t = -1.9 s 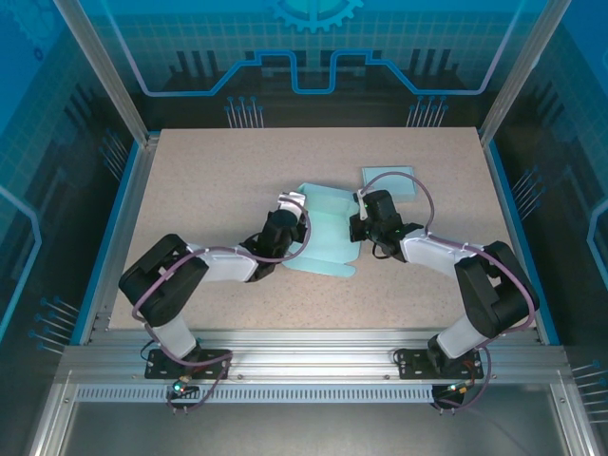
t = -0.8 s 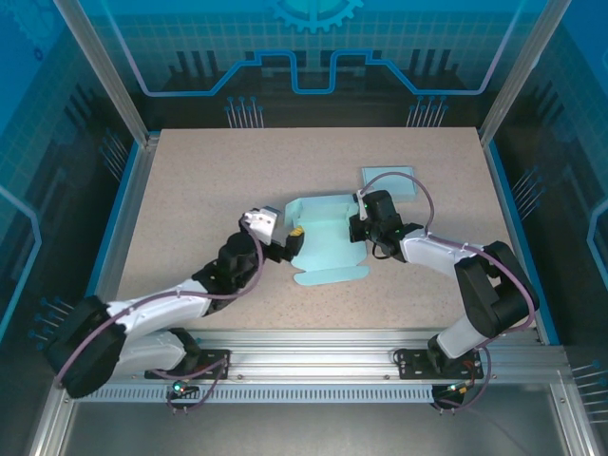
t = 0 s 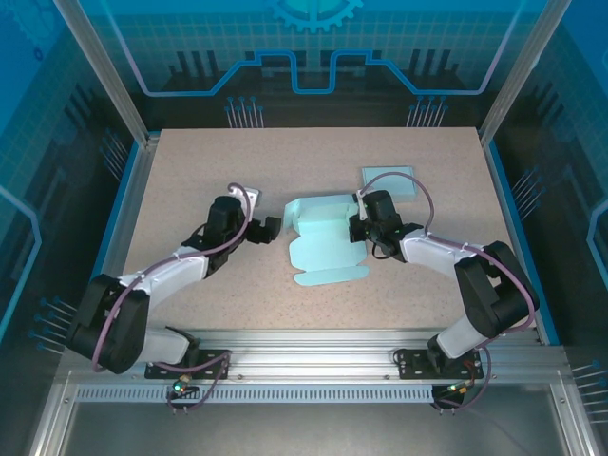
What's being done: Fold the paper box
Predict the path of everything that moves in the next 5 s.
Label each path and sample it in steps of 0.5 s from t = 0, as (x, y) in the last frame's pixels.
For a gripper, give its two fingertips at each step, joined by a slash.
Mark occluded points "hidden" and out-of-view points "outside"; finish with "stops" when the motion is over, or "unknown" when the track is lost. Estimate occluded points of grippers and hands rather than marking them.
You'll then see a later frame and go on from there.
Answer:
light blue paper box: (327, 237) (328, 237) (328, 236) (326, 235) (326, 235) (327, 245) (332, 267) (337, 275) (337, 269) (335, 261) (333, 251)
robot's left gripper: (245, 210)/(275, 219) (270, 212)/(296, 226) (285, 209)/(306, 222) (296, 207)/(309, 215) (298, 199)/(300, 200) (299, 222)/(301, 223) (301, 252)/(303, 253) (305, 256)/(307, 256) (303, 251)/(304, 251) (298, 246)/(300, 246) (298, 238)/(300, 238)
robot's right gripper: (354, 220)/(354, 220) (354, 220)/(355, 220) (354, 220)/(355, 220) (354, 220)/(354, 220) (352, 218)/(353, 218) (354, 229)/(355, 229) (363, 258)/(363, 258) (363, 256)/(368, 255) (360, 252)/(367, 250) (358, 246)/(361, 246) (355, 244)/(360, 243)

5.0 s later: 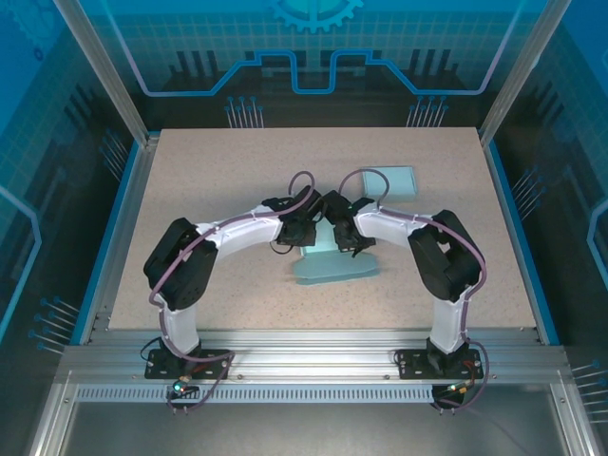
light blue paper box: (333, 251) (335, 234) (335, 241) (333, 244) (321, 251) (315, 259) (309, 264) (305, 265) (301, 265) stops
robot's left gripper: (297, 238)/(300, 238) (299, 232)/(303, 233) (286, 235)/(307, 238) (259, 226)/(293, 225) (222, 232)/(257, 225) (218, 236)/(252, 228) (228, 241)/(262, 237) (247, 245)/(276, 245) (258, 236)/(282, 237) (263, 240)/(283, 241) (257, 242)/(276, 239)
robot's right gripper: (355, 244)/(360, 243) (357, 245)/(363, 244) (356, 245)/(361, 243) (353, 246)/(357, 245) (347, 251)/(349, 250) (341, 254)/(346, 249) (331, 255)/(340, 242) (318, 250)/(331, 233) (318, 248)/(332, 231) (319, 223)/(339, 208) (338, 261)/(371, 253)

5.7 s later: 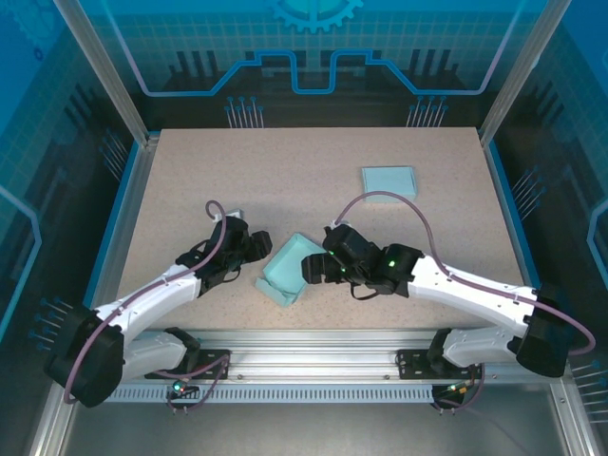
light blue paper box: (297, 266) (299, 260) (301, 254) (300, 249) (304, 248) (319, 247) (323, 243) (325, 238) (325, 234) (323, 232) (321, 231)
robot's left gripper: (243, 245)/(265, 239) (240, 239)/(263, 235) (251, 235)/(273, 241) (254, 233)/(275, 236) (262, 252)/(277, 252) (277, 258)/(291, 255) (281, 265)/(292, 261) (288, 267)/(300, 264) (291, 266)/(302, 263) stops
robot's right gripper: (309, 266)/(339, 262) (319, 242)/(325, 241) (312, 217)/(313, 216) (305, 206)/(318, 196) (346, 245)/(367, 239) (340, 276)/(364, 278) (336, 275)/(358, 282) (330, 264)/(350, 270) (341, 260)/(350, 263) (351, 259)/(360, 260) (351, 255)/(353, 255)

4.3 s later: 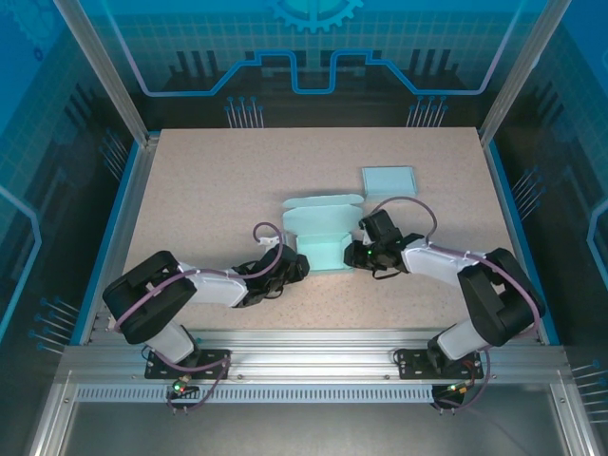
robot's left gripper: (292, 266)/(304, 263) (294, 264)/(306, 261) (287, 263)/(300, 259) (281, 260)/(296, 257) (270, 251)/(293, 251) (250, 223)/(280, 232) (261, 224)/(283, 236) (274, 219)/(286, 225) (278, 221)/(282, 223) (284, 216)/(290, 217) (286, 215)/(292, 215)
robot's right gripper: (348, 258)/(356, 260) (351, 258)/(357, 257) (349, 253)/(351, 253) (347, 256)/(358, 251) (338, 253)/(360, 244) (348, 228)/(381, 219) (338, 223)/(363, 212) (334, 211)/(348, 205) (341, 210)/(346, 209) (341, 212)/(342, 212) (338, 214)/(338, 214)

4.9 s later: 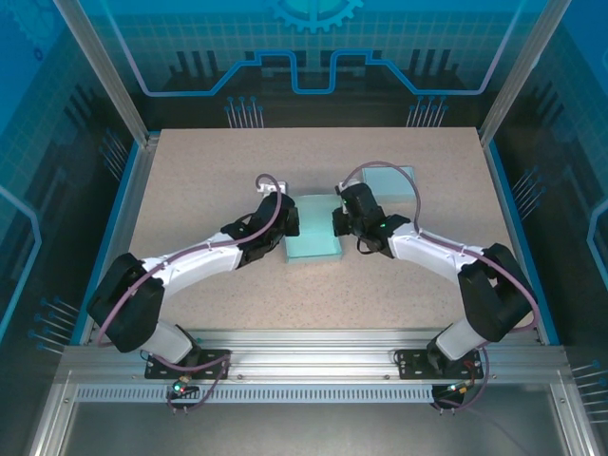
light blue paper box: (313, 228) (314, 235) (313, 242) (310, 245) (307, 245) (306, 244) (306, 245) (310, 250) (306, 256) stops
robot's left gripper: (286, 213)/(293, 212) (286, 223)/(292, 221) (287, 233)/(294, 232) (283, 248)/(295, 246) (271, 260)/(299, 256) (256, 264)/(285, 259) (249, 247)/(276, 246) (308, 229)/(319, 231) (316, 244)/(322, 245) (313, 244)/(320, 244) (307, 242)/(324, 244)
robot's right gripper: (339, 213)/(340, 213) (337, 219)/(337, 219) (339, 232)/(340, 232) (337, 243)/(338, 243) (334, 248)/(335, 248) (334, 248)/(335, 248) (335, 249)/(335, 248) (336, 252)/(337, 251) (333, 263)/(349, 258) (333, 259)/(357, 251) (339, 253)/(364, 249)

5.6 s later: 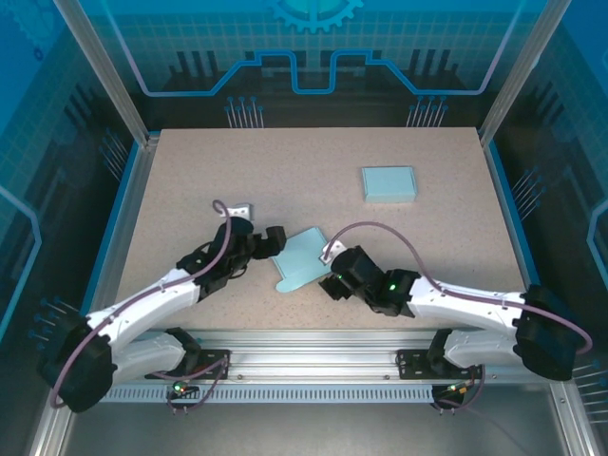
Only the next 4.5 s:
light blue paper box: (304, 258) (303, 258) (299, 252) (302, 250) (311, 250) (319, 250) stops
robot's left gripper: (248, 235)/(279, 231) (228, 244)/(260, 238) (227, 245)/(258, 238) (223, 245)/(254, 237) (219, 244)/(251, 237) (229, 233)/(257, 228) (253, 230)/(269, 232) (265, 224)/(280, 230) (274, 225)/(290, 239) (282, 225)/(292, 238)
robot's right gripper: (327, 275)/(349, 255) (325, 284)/(341, 259) (313, 271)/(324, 252) (306, 260)/(309, 254) (309, 244)/(309, 243) (333, 247)/(333, 247) (327, 243)/(328, 239) (322, 247)/(328, 232) (346, 248)/(359, 235) (360, 253)/(379, 245)

